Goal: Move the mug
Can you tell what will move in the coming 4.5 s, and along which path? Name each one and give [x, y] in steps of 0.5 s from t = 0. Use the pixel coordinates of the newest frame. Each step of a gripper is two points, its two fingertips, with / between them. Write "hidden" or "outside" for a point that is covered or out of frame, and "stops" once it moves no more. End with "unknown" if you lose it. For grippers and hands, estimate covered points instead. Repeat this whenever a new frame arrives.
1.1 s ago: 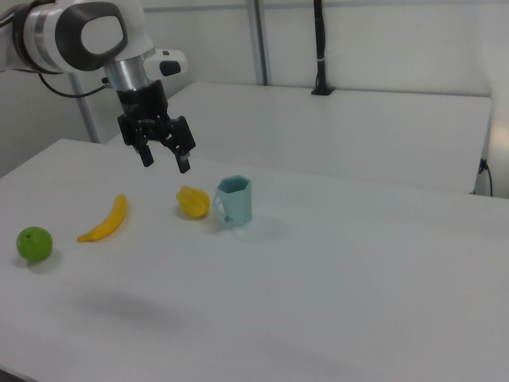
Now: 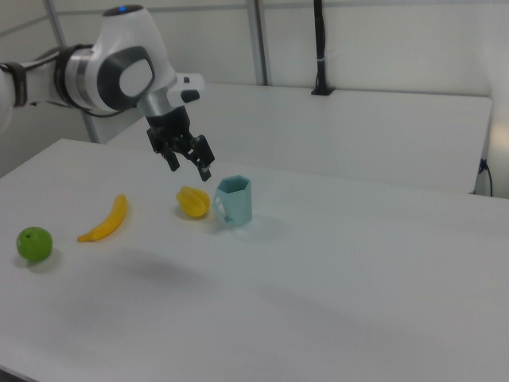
light blue mug: [234, 201] [234, 201] [234, 200] [234, 199] [222, 208] [191, 230] [180, 243] [181, 250] [182, 257] [182, 259]
gripper: [206, 179]/[178, 170] [218, 201]/[195, 190] [226, 219]/[211, 214] [225, 210]/[217, 207] [222, 205]/[216, 203] [186, 227]/[179, 225] [163, 256]/[156, 254] [168, 258]/[150, 252] [166, 262]/[139, 256] [172, 202]/[143, 199]

